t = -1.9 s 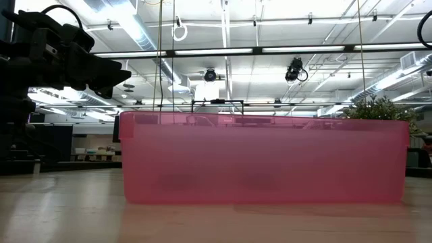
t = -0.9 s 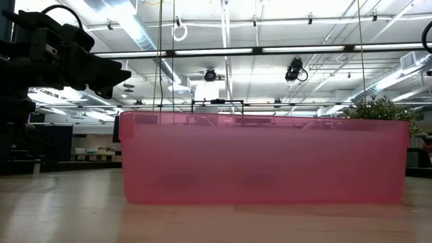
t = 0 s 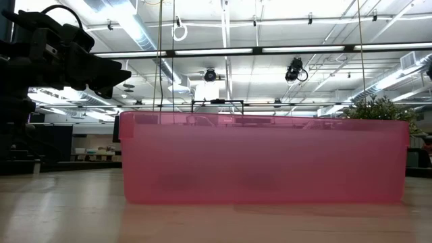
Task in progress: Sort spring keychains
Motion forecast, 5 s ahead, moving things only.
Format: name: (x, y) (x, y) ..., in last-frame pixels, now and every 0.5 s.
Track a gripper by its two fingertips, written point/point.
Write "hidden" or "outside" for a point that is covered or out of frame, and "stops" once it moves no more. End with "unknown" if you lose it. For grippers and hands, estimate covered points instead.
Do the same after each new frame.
yellow spring keychain with metal ring: hidden hidden hidden hidden hidden hidden hidden hidden hidden (373, 28) (348, 22)
right gripper: outside outside outside outside outside outside outside outside outside (344, 8)/(341, 20) (325, 5)/(322, 13)

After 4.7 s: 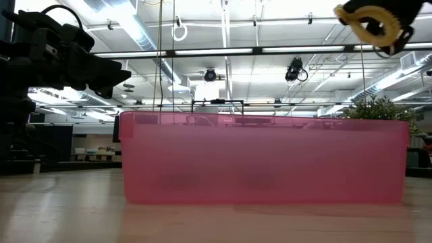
yellow spring keychain with metal ring: (373, 28) (332, 18) (296, 15) (278, 36) (262, 48) (251, 60) (246, 71) (247, 77) stops
right gripper: (344, 8)/(341, 20) (312, 4)/(310, 9) (283, 4)/(283, 6) (266, 21)/(268, 28) (251, 32)/(253, 38) (241, 45)/(243, 50) (236, 56)/(238, 60) (238, 62)/(240, 66) stops

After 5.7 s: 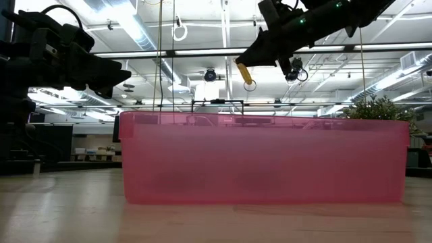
right gripper: (236, 60)/(238, 64) (234, 58)/(239, 66) (233, 56)/(241, 68) (232, 54)/(242, 69) (232, 56)/(242, 70) (237, 45)/(246, 60) (251, 37)/(258, 52) (270, 37)/(275, 50) (289, 39)/(292, 50) (309, 43)/(312, 51) (329, 47)/(331, 52)

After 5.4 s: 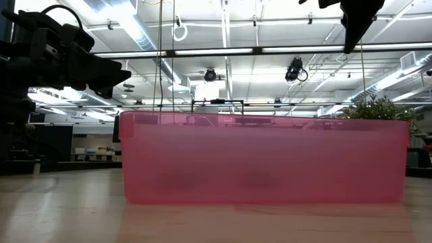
right gripper: (346, 50)/(347, 53) (350, 53)/(351, 55) (349, 55)/(350, 59) (348, 57)/(350, 60) (352, 61)/(354, 63) (362, 69)/(364, 72) (367, 75)/(369, 77) (365, 75)/(366, 78) (362, 75)/(364, 78) (362, 76)/(363, 79) (369, 87)/(370, 89)

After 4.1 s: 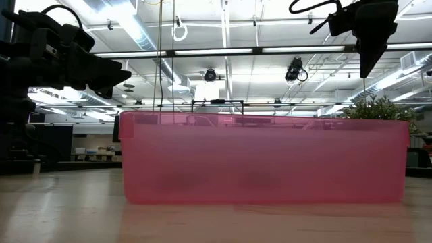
right gripper: (362, 76)/(363, 78) (362, 76)/(363, 79) (370, 89)/(372, 92) (378, 94)/(380, 96) (385, 89)/(393, 83) (394, 83)/(410, 72) (407, 79)/(428, 65) (423, 75)/(431, 60) outside outside outside

